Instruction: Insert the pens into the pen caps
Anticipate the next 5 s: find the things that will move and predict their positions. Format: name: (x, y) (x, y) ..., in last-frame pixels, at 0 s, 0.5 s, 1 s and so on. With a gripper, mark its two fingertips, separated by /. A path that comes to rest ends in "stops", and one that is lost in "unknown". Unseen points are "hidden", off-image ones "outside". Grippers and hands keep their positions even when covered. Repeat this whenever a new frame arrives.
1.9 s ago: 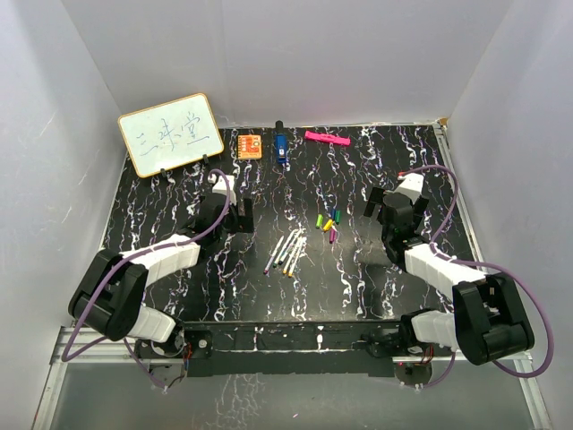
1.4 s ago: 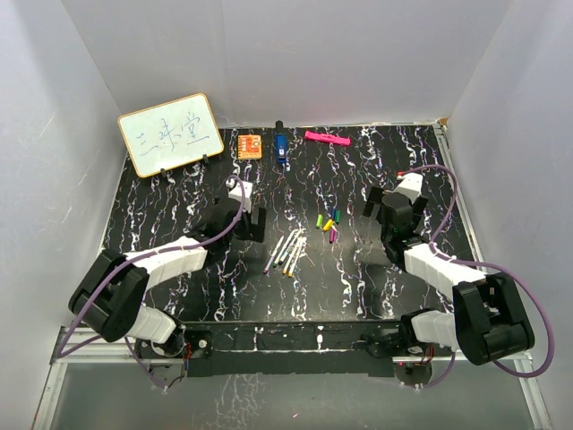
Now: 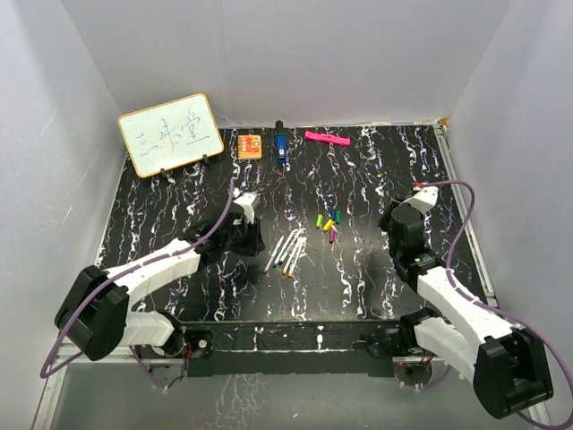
white pen with magenta end: (274, 254) (274, 254) (274, 254) (273, 254) (268, 251) (265, 249) stops
robot's right gripper: (387, 206)/(390, 207) (386, 204)/(394, 208) (383, 202)/(399, 209) (382, 202)/(398, 209) (382, 201)/(399, 208) (382, 200)/(399, 207) (383, 201)/(400, 208) (383, 201)/(400, 208) stops

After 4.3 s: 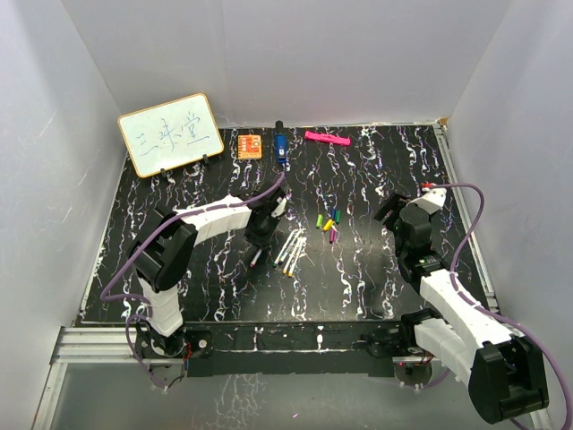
white pen with magenta end: (263, 248) (263, 248) (262, 248) (269, 237) (276, 237) (280, 237) (281, 236) (281, 236) (280, 235) (283, 234) (291, 232)
robot's left gripper: (262, 250)/(264, 251) (262, 251)/(264, 251) (263, 249)/(264, 249) (271, 235)/(272, 236) (279, 235)/(281, 235) (283, 236)/(284, 237) (283, 235)/(284, 236) (283, 235)/(284, 236) (282, 234)/(283, 235) (282, 234)/(283, 234) (292, 230)/(293, 231)
robot's right gripper: (384, 201)/(402, 209) (384, 201)/(402, 210) (376, 207)/(402, 218) (358, 219)/(373, 221) (335, 227)/(350, 228) (327, 231)/(341, 231) (327, 233)/(341, 233) (329, 232)/(336, 232) (328, 234)/(334, 234) (330, 235)/(331, 235) (326, 192)/(326, 192)

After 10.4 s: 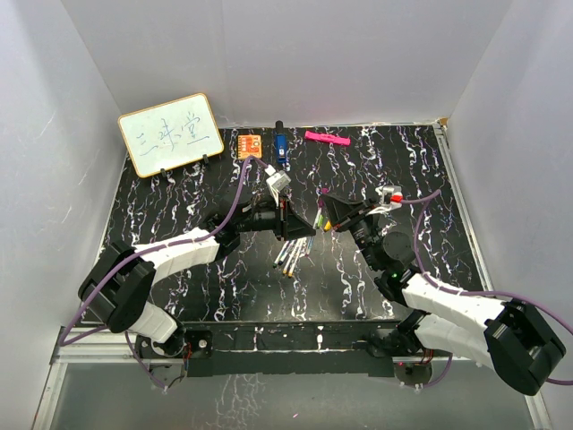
white pen with magenta end: (314, 229) (314, 229) (313, 228) (315, 226) (319, 220) (318, 218) (313, 213) (307, 209) stops
magenta pen cap: (323, 196) (322, 197) (321, 201) (321, 200) (323, 199) (322, 197) (317, 193) (311, 190) stops
robot's left gripper: (315, 231)/(315, 232) (315, 231)/(315, 232) (315, 229)/(315, 230) (316, 226)/(316, 227) (320, 219)/(320, 219) (319, 214)/(319, 215) (312, 210)/(313, 210) (307, 205)/(308, 206) (307, 205)/(307, 206) (308, 203)/(309, 204) (307, 195)/(309, 197)
robot's right gripper: (325, 193)/(325, 193) (323, 195)/(324, 194) (322, 199)/(323, 198) (322, 199)/(322, 199) (324, 197)/(324, 197) (321, 194)/(322, 194) (317, 192)/(317, 192) (310, 189)/(310, 189) stops

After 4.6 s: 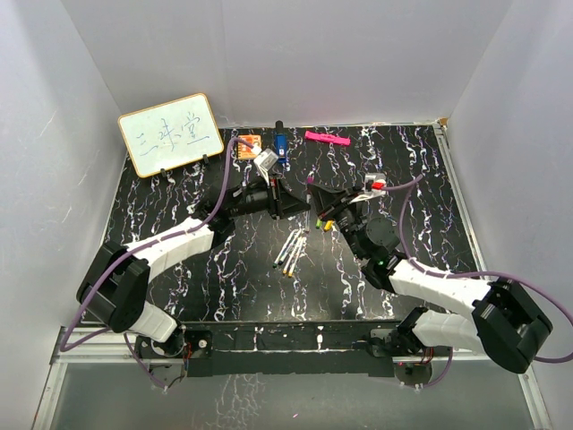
white pen with magenta end: (308, 207) (305, 208) (305, 215) (307, 215) (308, 215) (308, 215) (305, 213) (297, 205) (270, 208) (246, 222) (244, 223)
magenta pen cap: (310, 185) (309, 187) (311, 194) (313, 194) (313, 194) (313, 194) (311, 193) (302, 184) (273, 189) (249, 204) hidden
robot's left gripper: (308, 203)/(309, 203) (308, 195)/(309, 197) (305, 194)/(309, 198) (300, 211)/(305, 215) (305, 214)/(310, 218) (312, 221)/(313, 221) (311, 219)/(311, 220) (301, 207)/(302, 207) (273, 215)/(273, 215) (246, 225)/(248, 225) (244, 220)/(250, 220)
robot's right gripper: (310, 185)/(310, 185) (309, 188)/(309, 188) (312, 192)/(312, 192) (314, 193)/(315, 193) (315, 193)/(315, 193) (314, 192)/(315, 192) (313, 193)/(313, 193) (299, 210)/(299, 210) (307, 194)/(331, 194) (327, 189)/(355, 195) (338, 185)/(366, 194)

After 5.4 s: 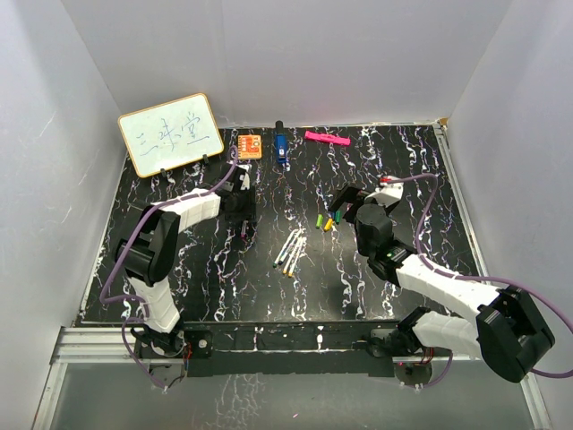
white pen with green end: (285, 248) (285, 248) (285, 248) (284, 247) (279, 245) (275, 243) (273, 242) (272, 242) (273, 240) (278, 237) (282, 230)
robot's left gripper: (243, 218)/(254, 218) (234, 213)/(247, 213) (265, 224)/(277, 228) (273, 236)/(284, 241) (273, 239)/(285, 245) (274, 241)/(284, 246) (269, 243)/(275, 246) (270, 246)/(270, 246) (271, 245)/(271, 246) (278, 238)/(278, 238) (280, 233)/(281, 233)
robot's right gripper: (337, 190)/(365, 198) (339, 186)/(367, 194) (352, 187)/(379, 198) (355, 194)/(379, 205) (355, 194)/(378, 206) (354, 194)/(377, 205) (357, 195)/(374, 204) (356, 198)/(373, 206) (357, 201)/(374, 209) (352, 203)/(360, 206) (344, 211)/(353, 214)

